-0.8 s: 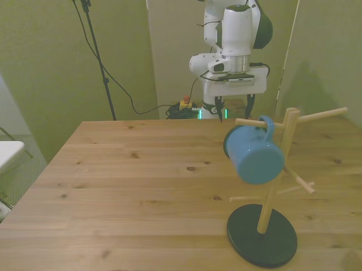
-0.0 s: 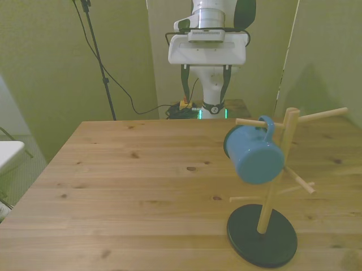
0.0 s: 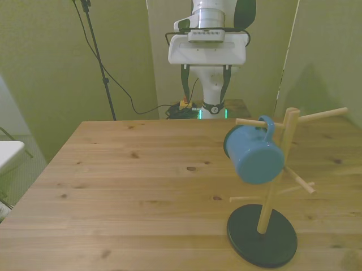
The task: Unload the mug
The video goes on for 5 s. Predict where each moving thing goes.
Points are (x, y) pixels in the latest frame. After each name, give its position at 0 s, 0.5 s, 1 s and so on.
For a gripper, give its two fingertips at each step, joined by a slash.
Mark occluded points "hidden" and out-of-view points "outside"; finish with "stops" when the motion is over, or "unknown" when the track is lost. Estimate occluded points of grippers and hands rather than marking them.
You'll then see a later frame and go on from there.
blue mug: (254, 151) (254, 151) (254, 151) (254, 151) (254, 151) (255, 151) (256, 152) (257, 146) (246, 130) (203, 125) (157, 122)
gripper: (189, 101)/(219, 102) (178, 109)/(213, 111) (189, 128)/(228, 130) (204, 150)/(247, 151) (206, 162)/(252, 162) (215, 162)/(248, 162) (226, 155)/(242, 155) (233, 150)/(234, 150) (224, 134)/(224, 134) (178, 128)/(178, 128) (133, 122)/(133, 122)

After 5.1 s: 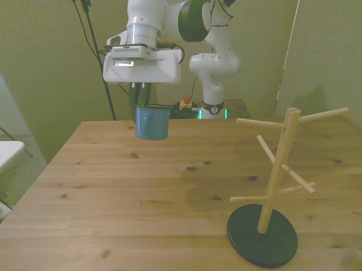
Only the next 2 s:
blue mug: (153, 122) (198, 135) (218, 148) (219, 153) (219, 153)
gripper: (136, 122)/(136, 122) (193, 134)/(193, 134) (207, 149)/(207, 149) (208, 154)/(208, 154) (206, 155)/(206, 155)

